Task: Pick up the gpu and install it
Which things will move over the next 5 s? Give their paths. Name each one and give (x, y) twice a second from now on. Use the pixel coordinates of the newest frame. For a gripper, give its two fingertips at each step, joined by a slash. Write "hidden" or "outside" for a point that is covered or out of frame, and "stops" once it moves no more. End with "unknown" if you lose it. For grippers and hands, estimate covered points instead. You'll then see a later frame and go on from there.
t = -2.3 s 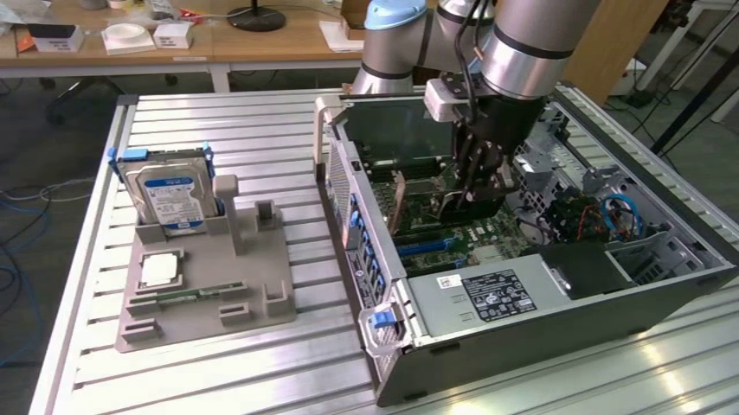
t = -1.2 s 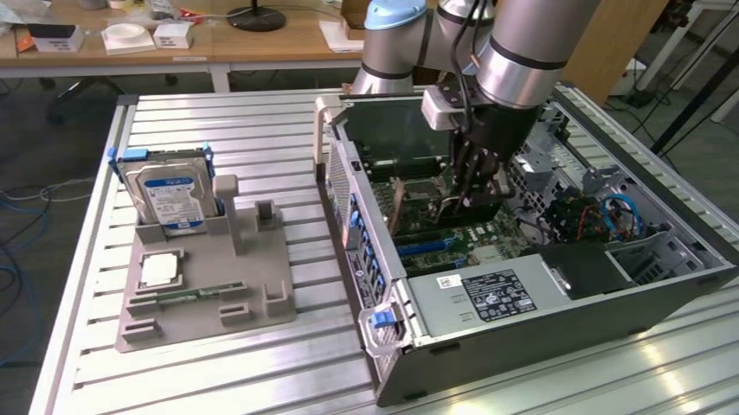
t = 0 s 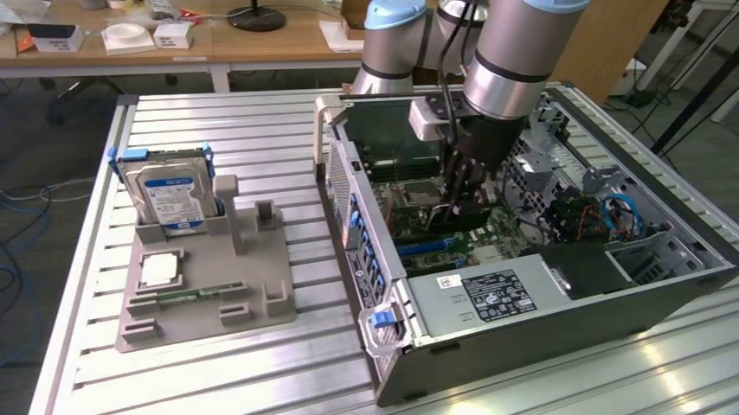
graphics card: (438, 214) (436, 217) (434, 218) (432, 219) (431, 219) (430, 220) (429, 222) (429, 224) stops
gripper: (447, 211)/(451, 220) (445, 213)/(449, 222) (442, 215)/(446, 224) (440, 215)/(444, 224) (439, 216)/(443, 225) (437, 217)/(441, 226) (436, 218)/(440, 227) (434, 222)/(438, 231) stops

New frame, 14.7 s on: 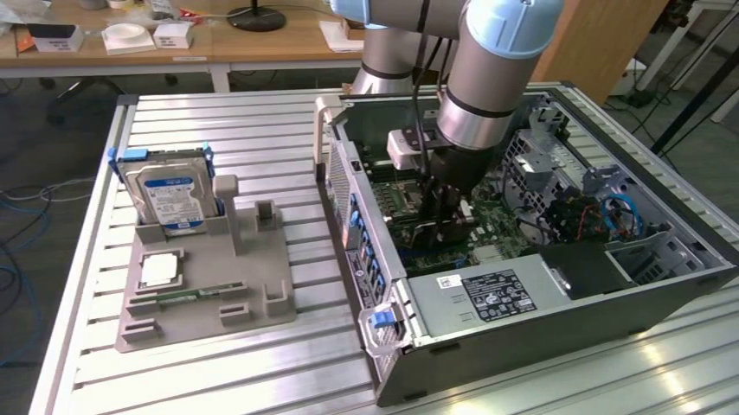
gripper: (425, 222)/(435, 245) (426, 216)/(437, 241) (428, 208)/(440, 233) (430, 203)/(442, 228) (431, 205)/(441, 226) (433, 211)/(438, 222) (435, 216)/(436, 216) stops

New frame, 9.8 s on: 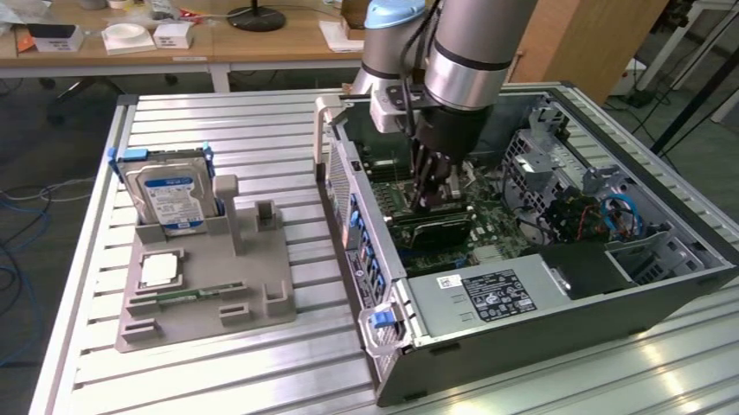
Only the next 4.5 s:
gripper: (419, 213)/(419, 213) (411, 213)/(411, 213) (403, 213)/(403, 213) (396, 213)/(396, 213) (387, 214)/(388, 214) (380, 215)/(380, 216) stops

